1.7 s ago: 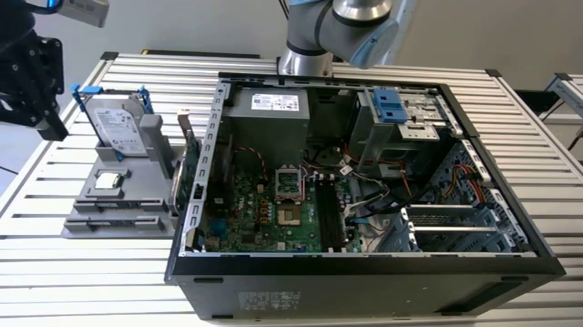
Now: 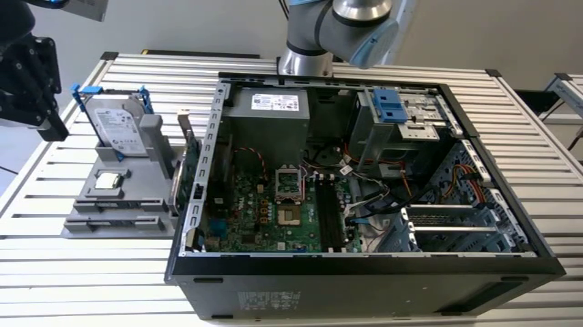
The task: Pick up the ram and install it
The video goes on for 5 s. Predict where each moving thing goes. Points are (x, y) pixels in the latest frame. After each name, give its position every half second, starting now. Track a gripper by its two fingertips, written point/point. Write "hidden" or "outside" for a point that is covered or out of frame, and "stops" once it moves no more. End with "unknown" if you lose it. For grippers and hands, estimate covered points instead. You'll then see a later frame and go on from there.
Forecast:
gripper: (58, 137)/(58, 137) (58, 138)/(58, 138) (58, 138)/(58, 138) (58, 138)/(58, 138) (58, 138)/(58, 138) (63, 105)/(39, 157) (63, 105)/(39, 157) (62, 105)/(39, 157) (63, 106)/(39, 158) (67, 107)/(39, 160) (69, 110)/(39, 162)

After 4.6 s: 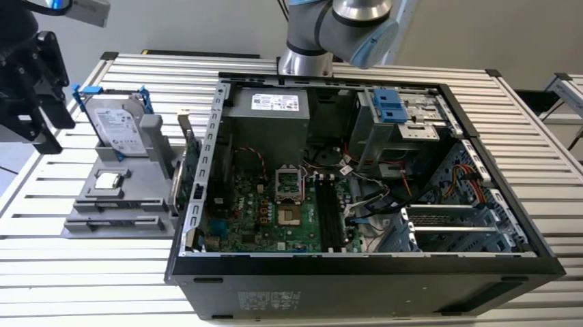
gripper: (68, 108)/(39, 160) (70, 110)/(40, 162) (72, 113)/(42, 165) (73, 115)/(43, 168) (75, 118)/(44, 170) (76, 120)/(46, 172) (78, 121)/(48, 173) (80, 123)/(51, 175) (81, 125)/(53, 177) (83, 127)/(55, 178) (86, 128)/(58, 180)

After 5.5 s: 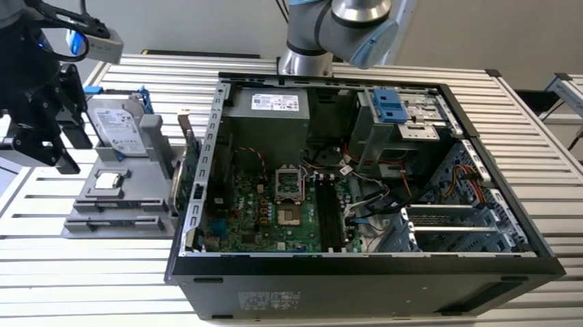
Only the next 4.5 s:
gripper: (87, 130)/(59, 181) (87, 130)/(60, 182) (88, 131)/(60, 182) (89, 132)/(62, 184) (89, 133)/(63, 185) (90, 134)/(63, 185) (91, 136)/(65, 187) (92, 137)/(66, 188) stops

